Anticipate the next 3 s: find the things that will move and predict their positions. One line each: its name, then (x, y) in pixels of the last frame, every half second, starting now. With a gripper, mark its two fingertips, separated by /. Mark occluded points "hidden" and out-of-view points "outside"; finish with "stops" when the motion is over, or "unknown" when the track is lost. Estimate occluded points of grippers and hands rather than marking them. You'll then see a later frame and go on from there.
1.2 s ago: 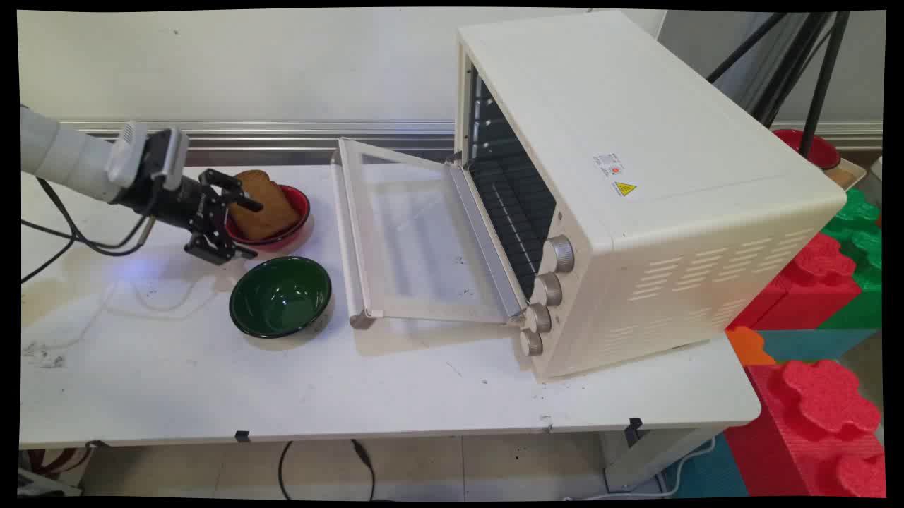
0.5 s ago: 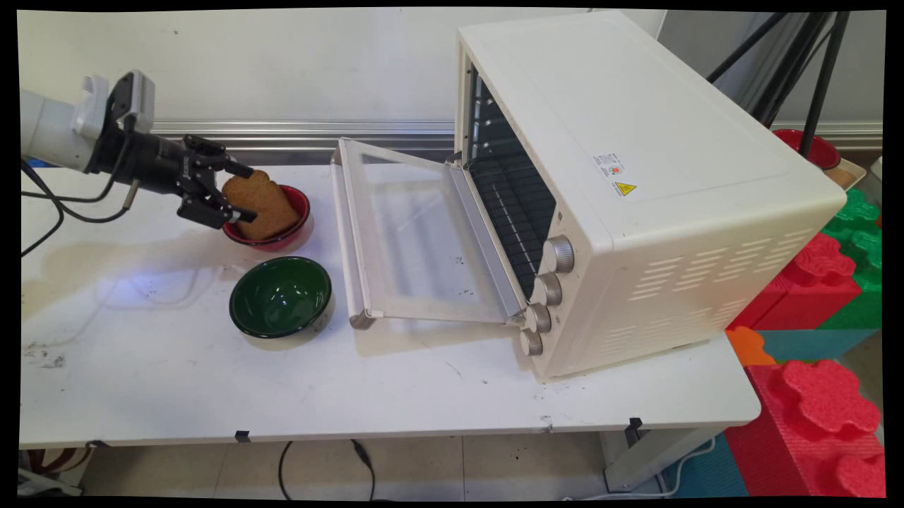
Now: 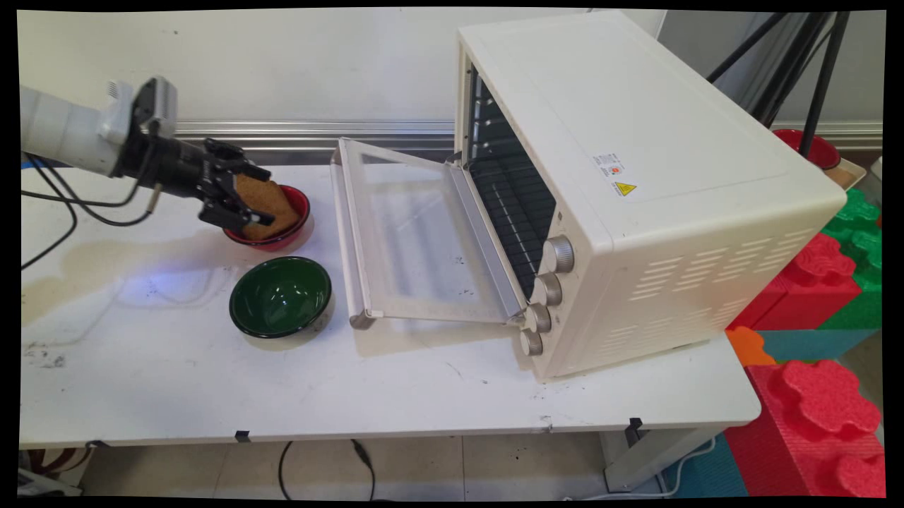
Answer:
glass oven door: (422, 236) (422, 236) (422, 236) (422, 234) (427, 225) (445, 209) (468, 193)
robot gripper: (270, 176)/(273, 220) (311, 199)/(311, 244) (327, 217)/(327, 237) (341, 225)/(341, 231) (362, 209)/(362, 215) (392, 178)/(392, 183) (421, 148)/(421, 154)

